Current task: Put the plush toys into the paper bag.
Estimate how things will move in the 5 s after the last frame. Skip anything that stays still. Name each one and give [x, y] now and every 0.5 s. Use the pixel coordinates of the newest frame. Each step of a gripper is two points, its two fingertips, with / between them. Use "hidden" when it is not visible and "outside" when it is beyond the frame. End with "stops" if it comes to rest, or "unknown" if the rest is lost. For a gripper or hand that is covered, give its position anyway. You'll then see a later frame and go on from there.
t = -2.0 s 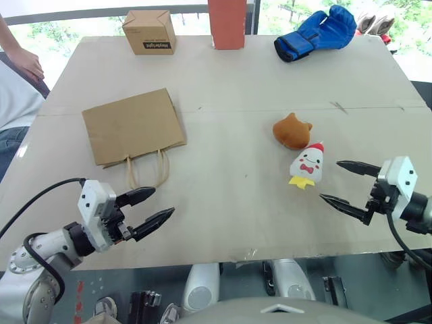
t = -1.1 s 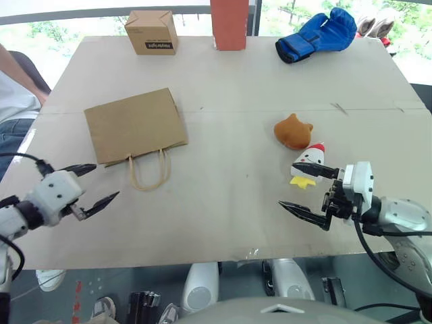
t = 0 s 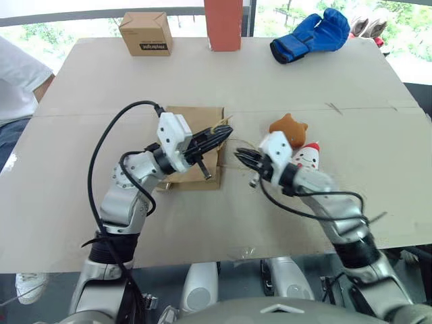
brown paper bag: [192, 148] [196, 145] [191, 137] [190, 135] [188, 134] [189, 134] [195, 137] [200, 141] [199, 145] stops
white rocket plush toy: [306, 165] [306, 165] [306, 165] [304, 164] [301, 161] [301, 156] [261, 153] [221, 149] [205, 151] [201, 154] hidden
left gripper: [230, 126]/[234, 130] [223, 109]/[227, 111] [181, 82]/[184, 84] [187, 84]/[189, 86] [197, 89]/[200, 91] [207, 95]/[210, 97] [216, 101]/[218, 103] [224, 107]/[226, 110] [219, 110]/[222, 113] [204, 109]/[207, 111] [208, 104]/[211, 106]
right gripper: [236, 149]/[234, 153] [199, 151]/[197, 156] [192, 142]/[190, 148] [224, 142]/[221, 155] [265, 145]/[260, 165] [299, 148]/[295, 169] [256, 145]/[253, 161] [213, 142]/[211, 153] [226, 136]/[220, 152] [271, 122]/[259, 148] [275, 119]/[267, 139]

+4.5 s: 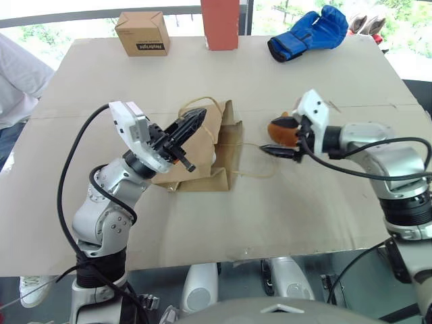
brown paper bag: [198, 148] [199, 145] [200, 143] [199, 143] [207, 145] [184, 144] [179, 154] [178, 165] [184, 161] [188, 158] [200, 145]
brown plush toy: [286, 130] [286, 125] [286, 120] [300, 108] [230, 132] [196, 140] [196, 151] [201, 161] [204, 154] [205, 152] [210, 138]
left gripper: [204, 109]/[207, 111] [208, 104]/[211, 106] [213, 100]/[216, 102] [216, 99]/[219, 101] [224, 93]/[227, 95] [215, 106]/[218, 109] [212, 103]/[214, 105] [205, 100]/[208, 103] [188, 94]/[192, 96] [179, 95]/[182, 98] [173, 82]/[177, 86]
right gripper: [271, 122]/[259, 148] [275, 119]/[267, 139] [280, 116]/[275, 130] [300, 103]/[298, 112] [227, 128]/[224, 138] [190, 137]/[189, 145] [201, 142]/[197, 161] [219, 145]/[213, 177] [242, 158]/[238, 164] [231, 139]/[228, 140] [237, 89]/[234, 90]

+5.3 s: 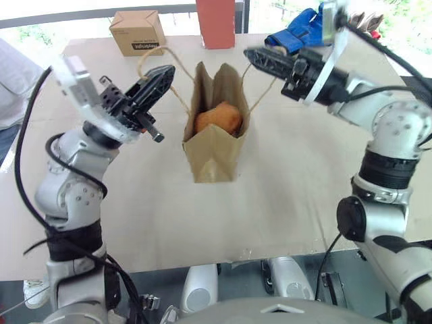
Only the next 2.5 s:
brown paper bag: [216, 127] [236, 123] [237, 123] [234, 113] stops
brown plush toy: [219, 121] [239, 117] [240, 116] [231, 107] [234, 103] [236, 99]
left gripper: [171, 65]/[175, 68] [177, 88]/[185, 92] [184, 126]/[203, 139] [209, 128]/[236, 141] [200, 124]/[218, 131] [192, 119]/[200, 121]
right gripper: [247, 50]/[243, 52] [261, 80]/[246, 94] [296, 126]/[291, 137] [226, 140]/[221, 145] [263, 140]/[252, 160] [299, 140]/[282, 176]

